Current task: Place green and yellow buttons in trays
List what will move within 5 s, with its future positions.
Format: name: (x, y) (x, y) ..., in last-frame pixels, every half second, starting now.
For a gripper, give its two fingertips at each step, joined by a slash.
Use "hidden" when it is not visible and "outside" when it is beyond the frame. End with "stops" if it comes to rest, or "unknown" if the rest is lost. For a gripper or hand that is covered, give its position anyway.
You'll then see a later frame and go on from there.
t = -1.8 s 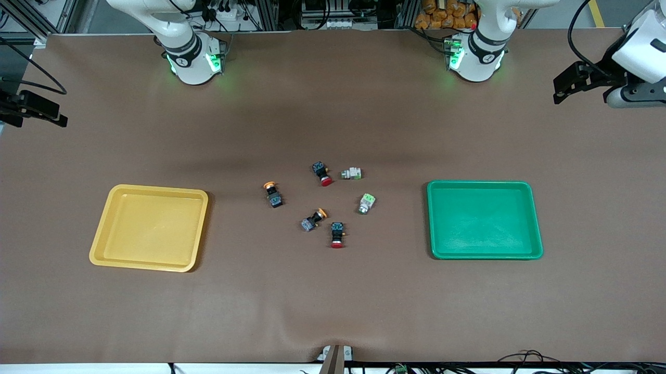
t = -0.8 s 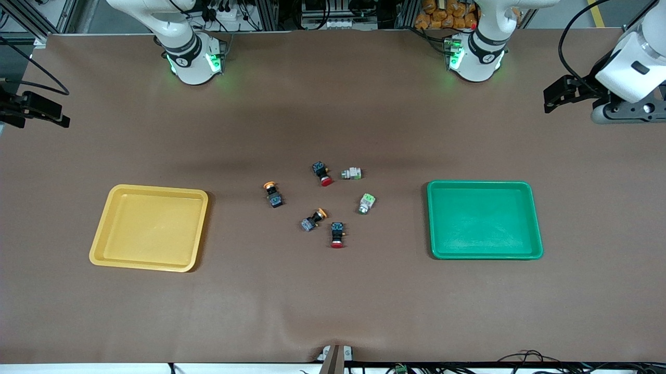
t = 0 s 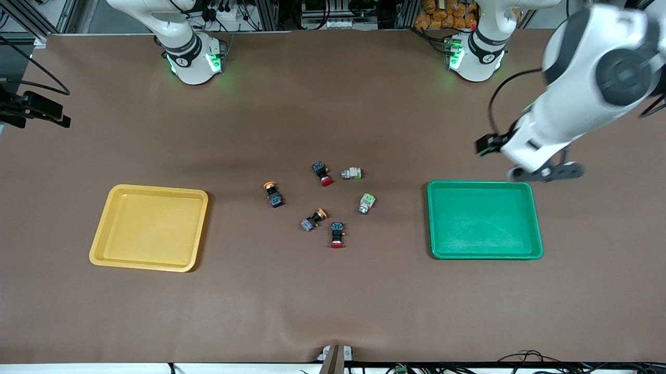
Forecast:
robot's left gripper: (481, 155)/(519, 152) (421, 183)/(453, 175) (398, 197)/(427, 186) (379, 205)/(401, 187) (368, 208)/(385, 188) (363, 213)/(378, 192) (363, 214)/(377, 193) (362, 215)/(376, 194) (362, 216)/(375, 195) (363, 213)/(373, 198) (378, 219)/(391, 205)
robot's right gripper: (33, 129)/(73, 128) (37, 132)/(77, 131) (52, 145)/(90, 143) (77, 162)/(113, 162) (99, 167)/(135, 168) (147, 189)/(179, 186) (173, 210)/(201, 202) (212, 210)/(238, 199) (235, 207)/(260, 197) (258, 200)/(283, 190) (267, 195)/(291, 186)

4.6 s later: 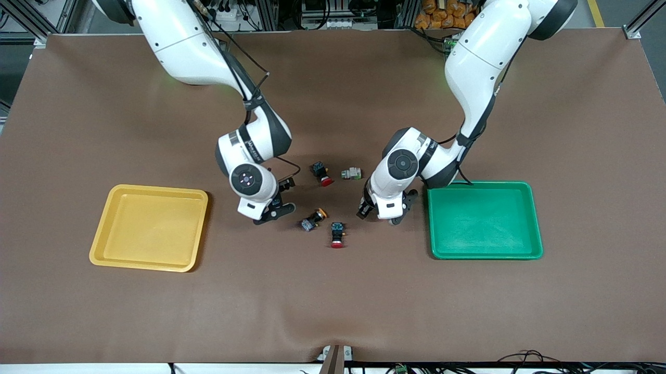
green and white button: (366, 204) hidden hidden hidden hidden hidden (489, 226) stops
yellow-capped black button: hidden hidden (270, 200) (219, 209) (178, 216) (149, 219) (144, 221) hidden (144, 221) stops
robot's left gripper: (363, 213)/(372, 199) (391, 221)/(404, 208) (440, 226)/(457, 216) (485, 228)/(504, 222) (481, 232)/(508, 223) (457, 226)/(486, 218) (379, 192)/(408, 187) (339, 174)/(367, 174) (337, 174)/(363, 172) (337, 175)/(363, 173) (343, 177)/(363, 176)
robot's right gripper: (263, 199)/(287, 189) (268, 196)/(291, 187) (271, 199)/(280, 196) (221, 211)/(230, 209) (176, 214)/(187, 212) (126, 219)/(136, 215) (140, 231)/(166, 218) (194, 228)/(223, 222) (234, 222)/(262, 227) (278, 214)/(299, 231) (301, 215)/(317, 236)

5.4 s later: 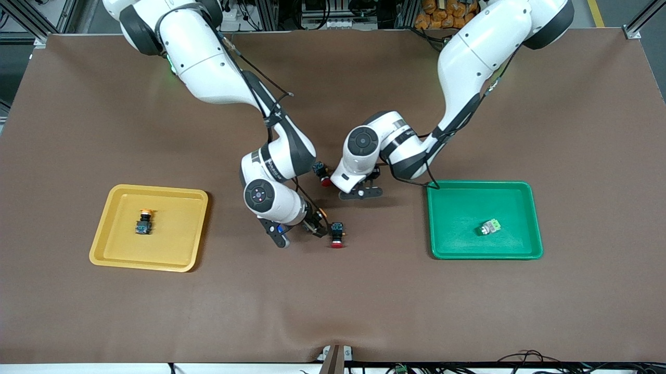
yellow-capped black button: (313, 219) (313, 219) (313, 219) (303, 220) (293, 220) (233, 228) (184, 232) (171, 231) (175, 229) stops
robot's left gripper: (346, 181)/(363, 180) (385, 200)/(404, 196) (427, 209)/(446, 205) (440, 208)/(460, 204) (441, 213)/(470, 208) (477, 220)/(511, 215) (492, 206)/(531, 199) (532, 174)/(575, 168) (556, 126)/(599, 122) (557, 113)/(600, 108) (559, 113)/(600, 108)
robot's right gripper: (307, 210)/(323, 230) (305, 210)/(324, 227) (306, 211)/(325, 228) (315, 216)/(323, 221) (300, 215)/(309, 220) (236, 228)/(246, 230) (171, 230)/(181, 229) (135, 233)/(161, 230) (96, 215)/(129, 210) (83, 174)/(118, 170) (74, 138)/(110, 136)

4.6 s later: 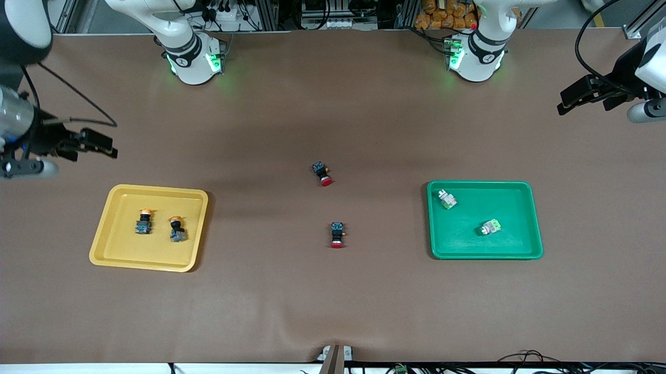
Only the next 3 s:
robot's right gripper: (83, 163)/(118, 159) (72, 135)/(108, 135) (66, 126)/(102, 128) (54, 128)/(92, 130) stops

